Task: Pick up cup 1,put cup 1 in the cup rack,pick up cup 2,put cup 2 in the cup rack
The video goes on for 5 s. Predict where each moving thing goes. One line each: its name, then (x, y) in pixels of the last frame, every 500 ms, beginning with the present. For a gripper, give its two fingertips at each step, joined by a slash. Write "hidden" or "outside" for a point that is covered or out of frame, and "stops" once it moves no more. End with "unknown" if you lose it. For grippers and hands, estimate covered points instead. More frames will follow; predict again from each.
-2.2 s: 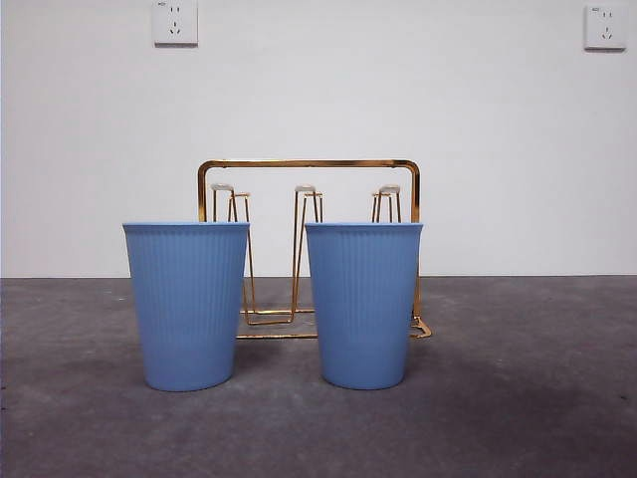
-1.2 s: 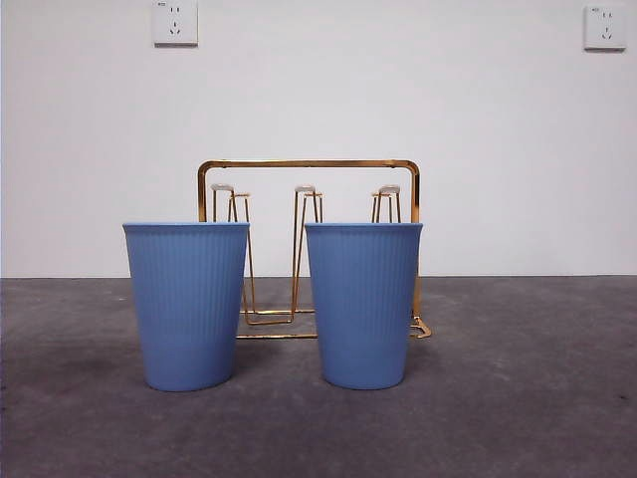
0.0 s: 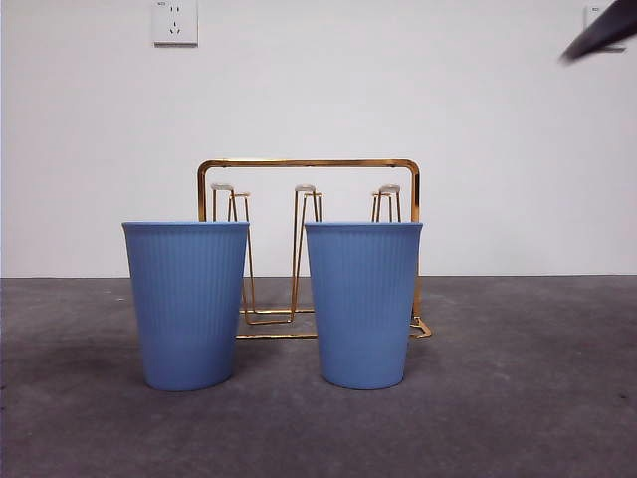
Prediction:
blue ribbed cup: (364, 302) (364, 302) (367, 290) (376, 163) hidden hidden hidden hidden hidden hidden hidden
right gripper: (562, 60)/(635, 124) (369, 211)/(457, 249) (385, 268)/(435, 288) (413, 236)/(423, 241) outside outside outside outside outside outside outside

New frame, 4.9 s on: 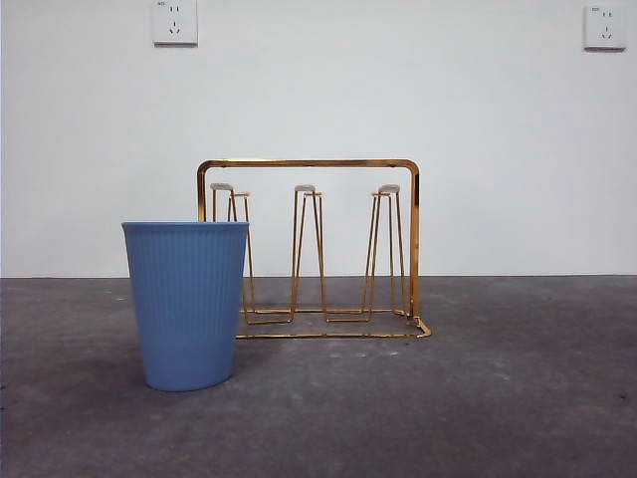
blue ribbed cup: hidden hidden hidden (395, 6) (409, 47) (392, 85) (391, 125) (391, 165) (396, 204) (391, 238) (394, 245)
left gripper: outside outside outside outside (373, 33)/(445, 14) (363, 78)/(427, 65) (363, 119)/(424, 110) (365, 158)/(424, 153) (367, 196)/(428, 192) (362, 228)/(421, 226) (363, 238)/(425, 232)

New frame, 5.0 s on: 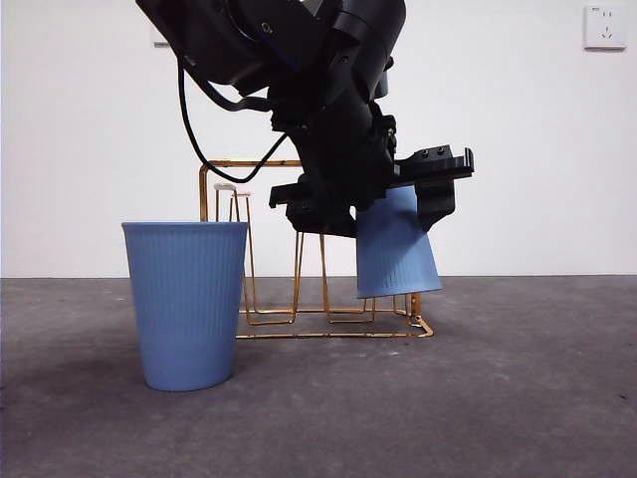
blue ribbed cup: (187, 302) (187, 302) (187, 302) (187, 302) (187, 302) (187, 302) (187, 302) (187, 302) (193, 287) (219, 30) hidden
left gripper: (363, 238)/(425, 232) (366, 278)/(448, 270) (395, 262)/(489, 230) (452, 180)/(550, 109) outside outside outside outside outside outside outside
right gripper: outside outside outside outside outside (191, 160)/(295, 215) (186, 213)/(290, 247) (205, 272)/(283, 299) (236, 294)/(245, 297) (246, 50)/(255, 55) outside

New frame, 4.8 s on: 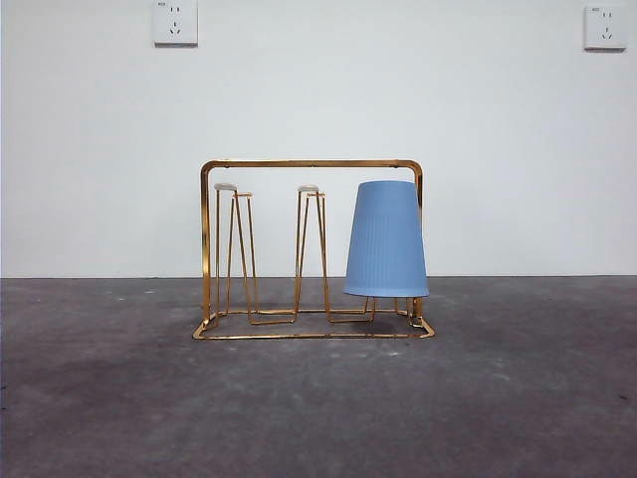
blue ribbed cup: hidden hidden hidden hidden hidden hidden hidden hidden (197, 21) (205, 59) (212, 103)

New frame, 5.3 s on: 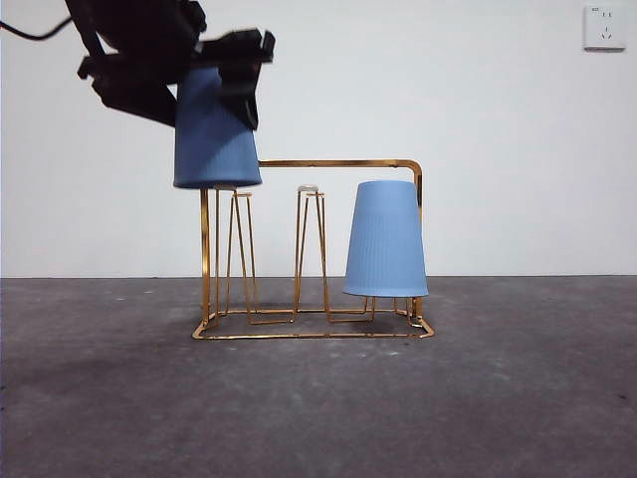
blue ribbed cup: (215, 129) (222, 189) (223, 237) stops
left gripper: (184, 127)/(255, 130) (192, 184)/(262, 190) (195, 230)/(264, 239) (188, 249)/(261, 257) (156, 279)/(244, 287) (68, 129)/(156, 140) outside outside outside outside outside

